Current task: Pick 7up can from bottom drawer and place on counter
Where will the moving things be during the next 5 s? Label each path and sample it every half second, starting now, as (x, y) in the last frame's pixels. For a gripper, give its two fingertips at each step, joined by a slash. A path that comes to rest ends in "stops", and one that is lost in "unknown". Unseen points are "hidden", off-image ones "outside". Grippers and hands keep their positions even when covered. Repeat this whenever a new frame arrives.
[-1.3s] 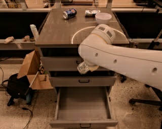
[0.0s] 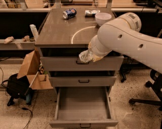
crumpled silver-green 7up can: (88, 55) (87, 50) (86, 44) (86, 40) (85, 33) (85, 29) (84, 29) (84, 30) (84, 30) (84, 30) (85, 30)
robot gripper: (94, 61)/(89, 49) (93, 56)/(88, 44) (91, 50)/(87, 38) (91, 45)/(87, 33) (90, 38)/(86, 27) (90, 34)/(86, 23) (89, 33)/(85, 22) (89, 35)/(85, 24) (90, 35)/(86, 24) (89, 34)/(85, 23) (91, 38)/(84, 17)

